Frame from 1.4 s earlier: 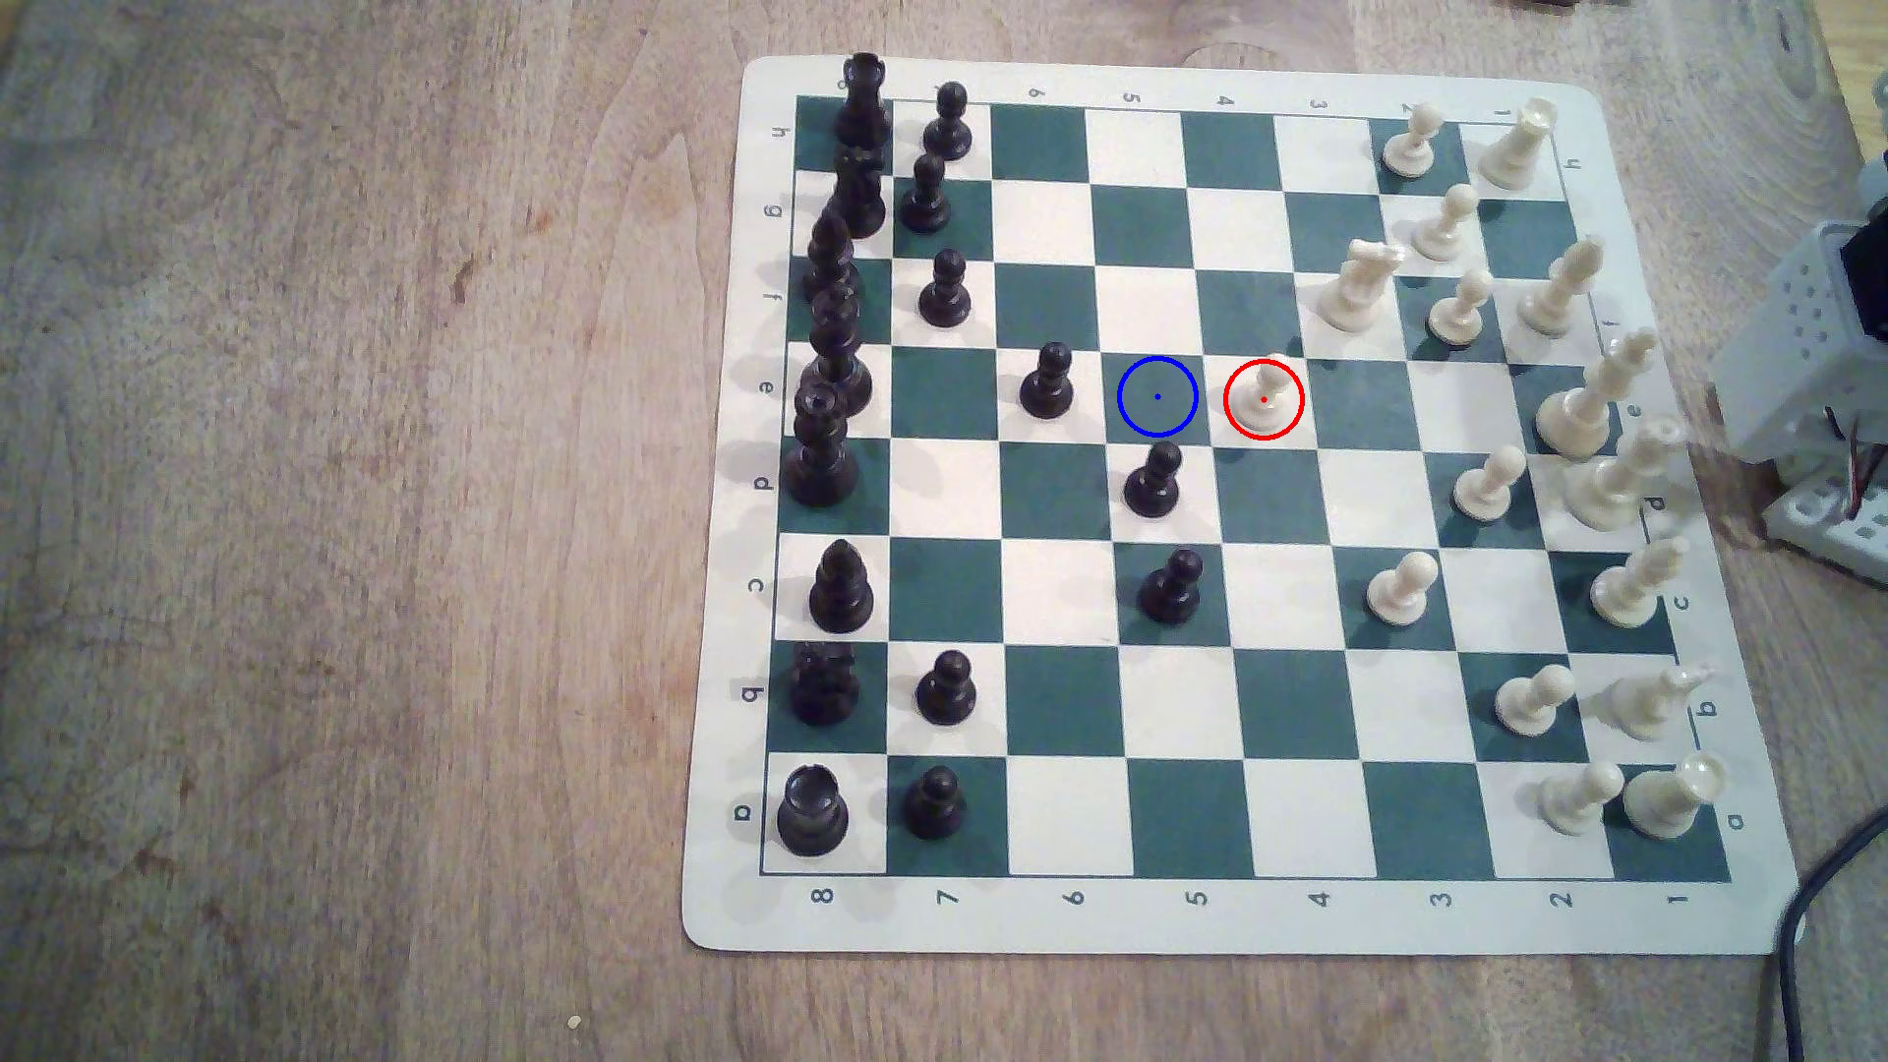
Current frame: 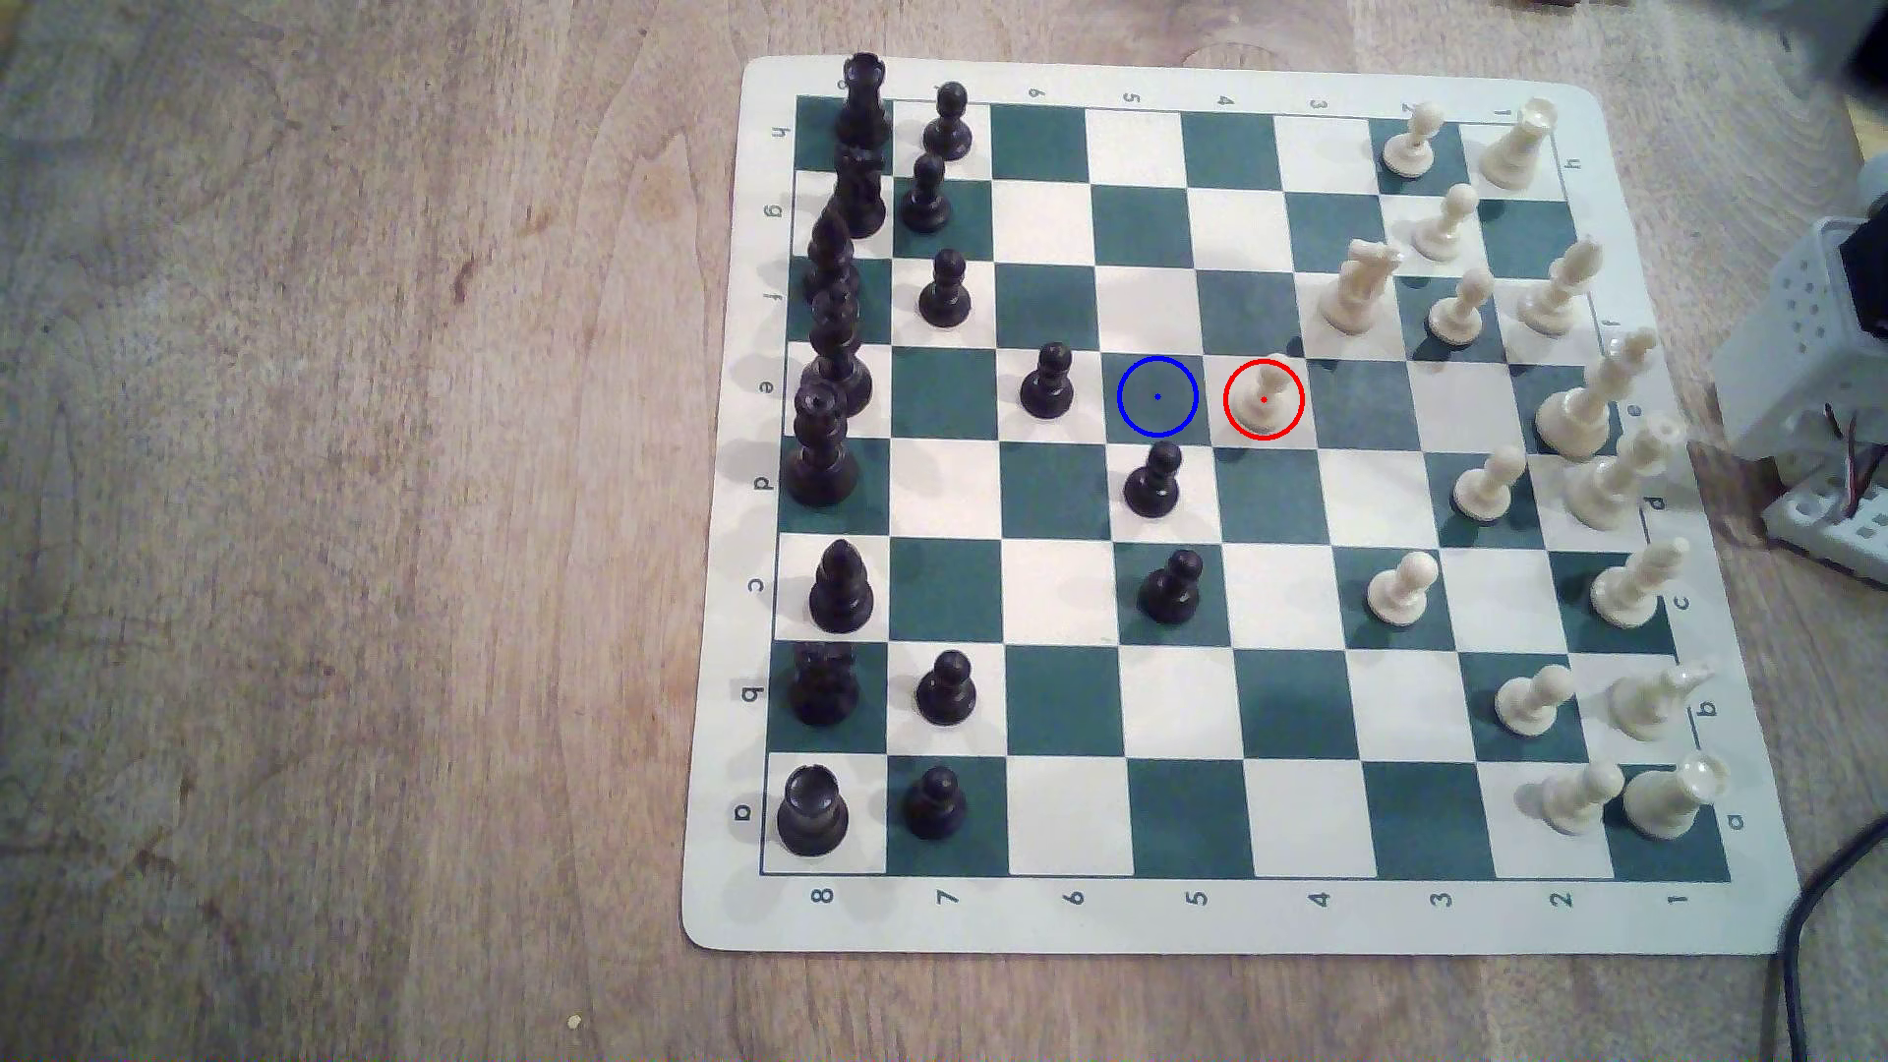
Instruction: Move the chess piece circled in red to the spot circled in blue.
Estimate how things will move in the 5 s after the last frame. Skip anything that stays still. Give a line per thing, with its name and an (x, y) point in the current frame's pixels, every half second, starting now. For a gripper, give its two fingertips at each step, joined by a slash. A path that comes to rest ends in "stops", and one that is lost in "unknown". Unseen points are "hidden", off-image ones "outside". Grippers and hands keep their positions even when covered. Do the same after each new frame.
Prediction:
white pawn: (1266, 398) (1266, 398) (1266, 398) (1266, 398) (1266, 398) (1266, 398) (1250, 395) (1212, 386) (1173, 376) (1162, 380) (1157, 387)
gripper: outside (1449, 205)/(1447, 193) (1362, 360)/(1365, 321) (1276, 392)/(1287, 343) (1245, 404)/(1254, 366) (1249, 418)/(1256, 386) (1244, 416)/(1247, 402) (1275, 315)/(1277, 301) (1173, 354)/(1176, 340) (1158, 424)/(1160, 410) (1145, 401)/(1147, 388)

